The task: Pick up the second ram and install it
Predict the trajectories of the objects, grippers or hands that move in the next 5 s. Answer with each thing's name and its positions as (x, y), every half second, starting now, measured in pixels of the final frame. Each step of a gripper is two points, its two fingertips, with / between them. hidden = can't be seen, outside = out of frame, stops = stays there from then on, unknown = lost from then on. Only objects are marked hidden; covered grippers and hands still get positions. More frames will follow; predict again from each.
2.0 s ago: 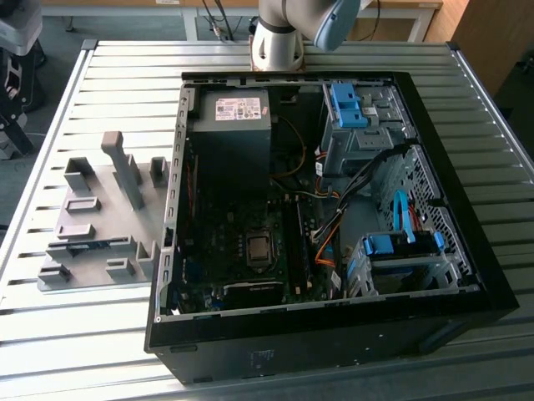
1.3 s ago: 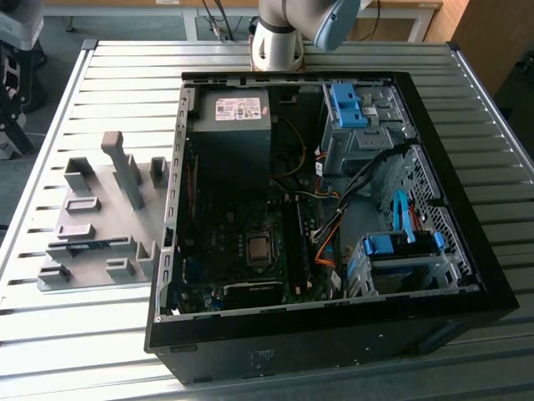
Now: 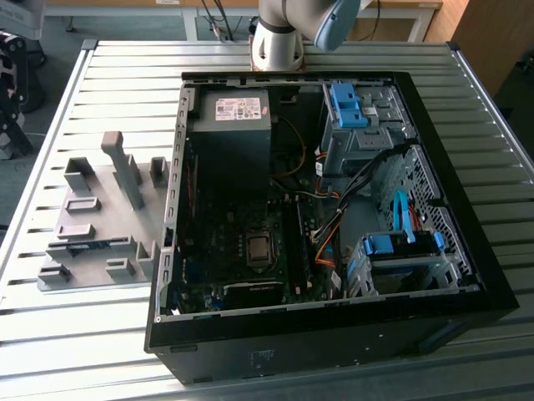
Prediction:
black two-finger gripper: (25, 143)/(28, 155) (26, 144)/(27, 155) (27, 145)/(26, 156) (28, 146)/(25, 157) (31, 148)/(25, 162) (36, 151)/(27, 169) (40, 156)/(31, 175) (44, 161)/(35, 182) (48, 166)/(38, 188) (52, 170)/(41, 195) (56, 174)/(45, 200)

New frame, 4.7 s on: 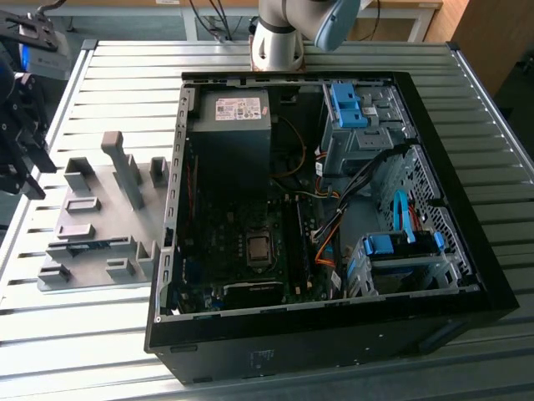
black two-finger gripper: (53, 171)/(43, 197) (57, 176)/(46, 202) (60, 180)/(49, 206) (61, 182)/(50, 208) (63, 184)/(52, 209) (65, 187)/(54, 212) (67, 190)/(56, 216) (69, 194)/(59, 219) (70, 197)/(61, 222) stops

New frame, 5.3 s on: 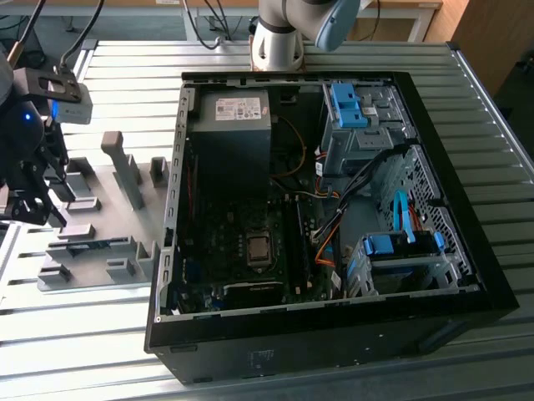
black two-finger gripper: (73, 200)/(64, 226) (74, 204)/(66, 229) (76, 207)/(67, 232) (77, 211)/(69, 236) (78, 212)/(70, 237) (80, 214)/(73, 239) (82, 218)/(75, 242) (83, 220)/(77, 244) (85, 222)/(78, 246) (86, 224)/(80, 248) (87, 226)/(81, 250)

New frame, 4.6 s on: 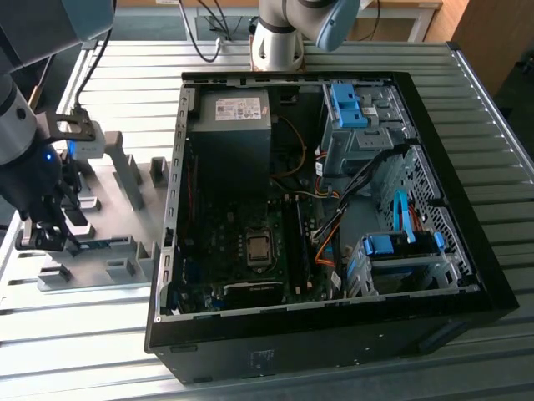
black two-finger gripper: (86, 224)/(80, 248) (87, 227)/(82, 250) (89, 230)/(84, 252) (90, 234)/(85, 252) (91, 236)/(86, 252) (92, 238)/(87, 251) (92, 240)/(88, 250) stops

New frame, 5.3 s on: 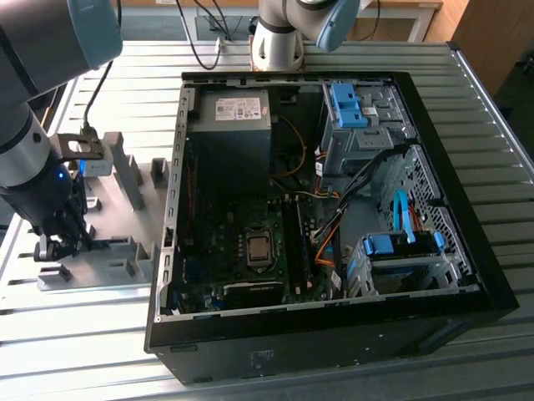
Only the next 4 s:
dark RAM stick: (89, 246) (89, 245) (89, 245) (89, 244) (88, 243) (86, 241) (85, 239) stops
black two-finger gripper: (92, 243)/(90, 247) (91, 242)/(90, 247) (91, 242)/(89, 246) (90, 241)/(89, 246) (89, 240)/(88, 245) (88, 238)/(86, 243) (87, 236)/(85, 241) stops

